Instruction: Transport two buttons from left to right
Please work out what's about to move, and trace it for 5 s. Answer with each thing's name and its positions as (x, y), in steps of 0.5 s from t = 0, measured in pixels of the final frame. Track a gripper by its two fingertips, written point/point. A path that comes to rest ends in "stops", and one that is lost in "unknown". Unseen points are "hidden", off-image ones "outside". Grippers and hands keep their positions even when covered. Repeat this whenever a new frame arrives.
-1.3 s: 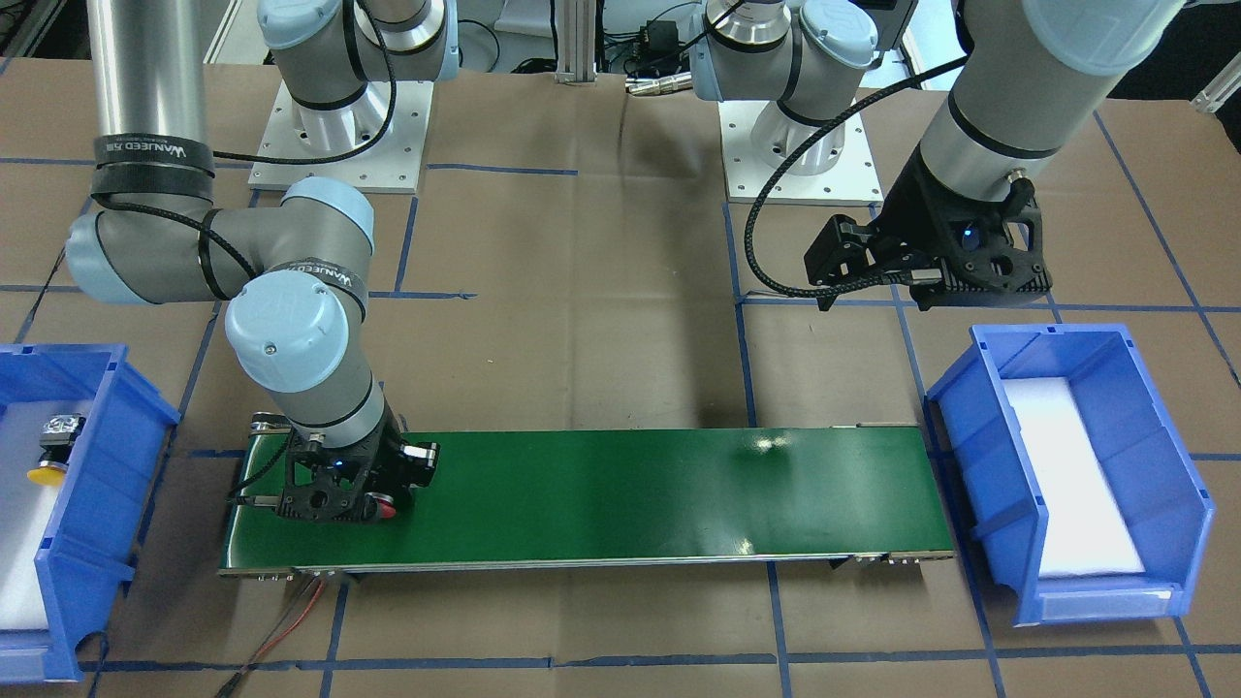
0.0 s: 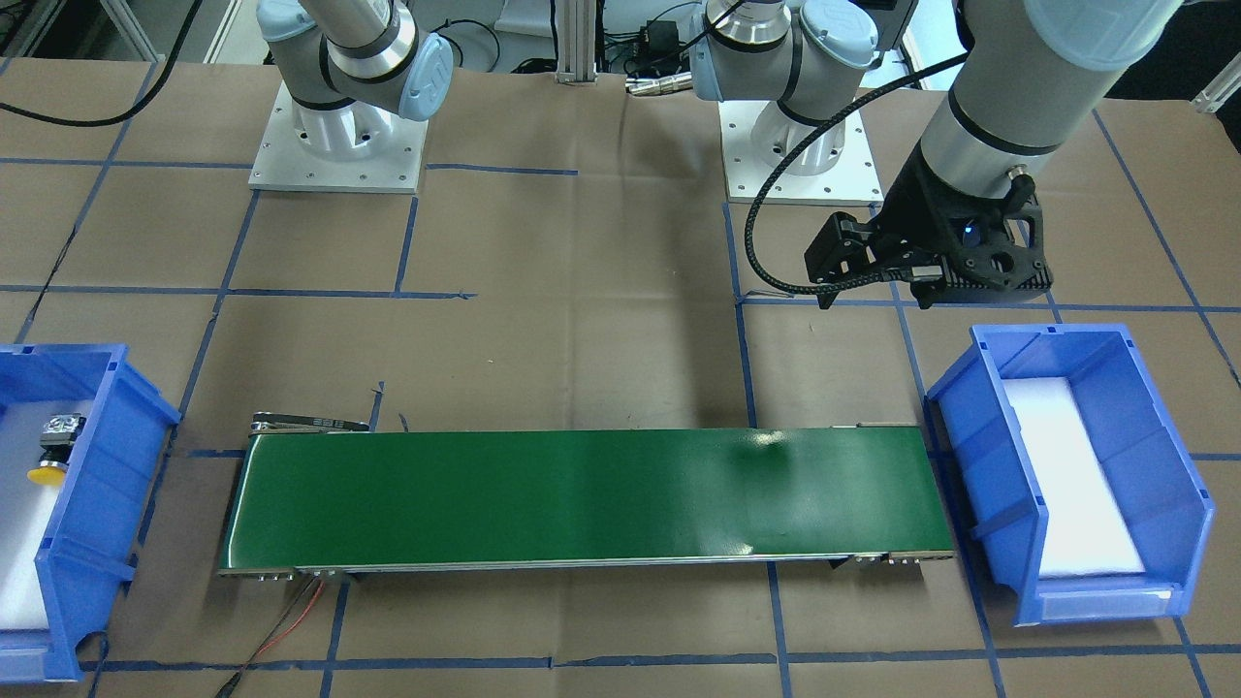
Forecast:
robot's right gripper: outside outside (16, 572)/outside (44, 558)/(5, 566) (50, 552)/(10, 559) (55, 547)/outside outside (87, 445)/outside (355, 372)/(251, 388) (400, 281)/(302, 297) (382, 241)/(283, 254)

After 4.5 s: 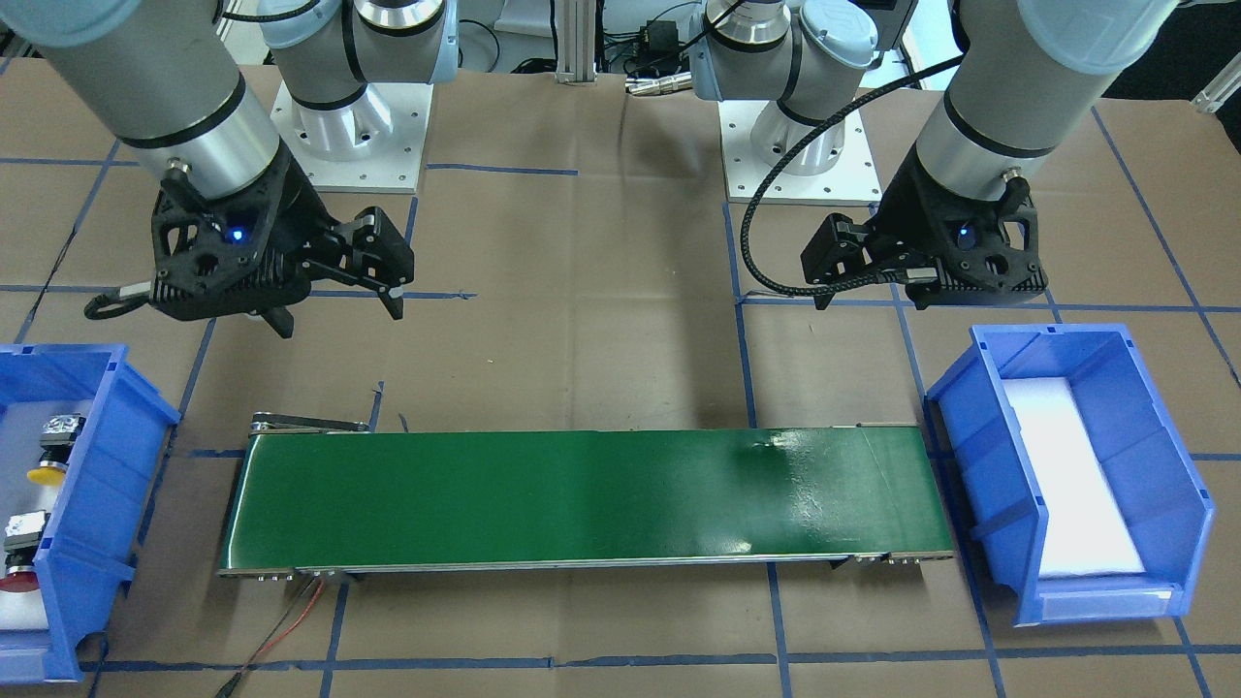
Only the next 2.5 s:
robot's right gripper: (400, 282)/(302, 299) (383, 241)/(284, 254) (370, 241)/(271, 250) (368, 245)/(267, 254) stops

